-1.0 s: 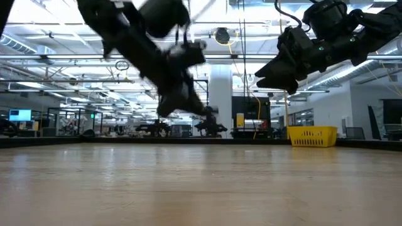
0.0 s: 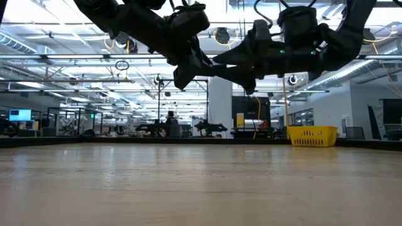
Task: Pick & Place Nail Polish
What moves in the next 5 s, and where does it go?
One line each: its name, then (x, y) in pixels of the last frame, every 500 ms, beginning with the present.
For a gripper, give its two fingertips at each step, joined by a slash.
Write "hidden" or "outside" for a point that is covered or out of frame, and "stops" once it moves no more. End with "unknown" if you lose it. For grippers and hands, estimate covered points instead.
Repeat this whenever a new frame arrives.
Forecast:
red nail polish bottle: (217, 69) hidden hidden hidden hidden (256, 85) hidden hidden hidden hidden hidden
robot's left gripper: (214, 66)/(216, 71) (216, 66)/(217, 71) (216, 66)/(218, 71) (216, 62)/(220, 69) (214, 47)/(228, 57) (203, 56)/(204, 51) (191, 72)/(186, 58) (187, 73)/(184, 58) (171, 55)/(166, 37) (132, 60)/(125, 45) (126, 64)/(118, 49)
robot's right gripper: (214, 61)/(214, 72) (202, 62)/(203, 73) (200, 65)/(201, 71) (201, 68)/(201, 72) (208, 76)/(209, 80) (247, 79)/(248, 82) (292, 110)/(295, 110) (305, 124)/(311, 124) (291, 100)/(298, 105) (309, 60)/(311, 68) (304, 87)/(308, 92)

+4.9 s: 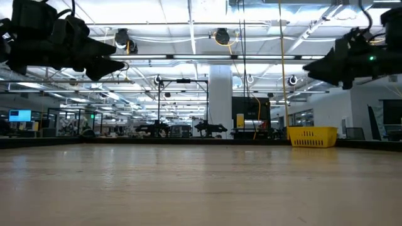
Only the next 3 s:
robot's right gripper: (303, 81)/(307, 86) (304, 93)/(308, 99) stops

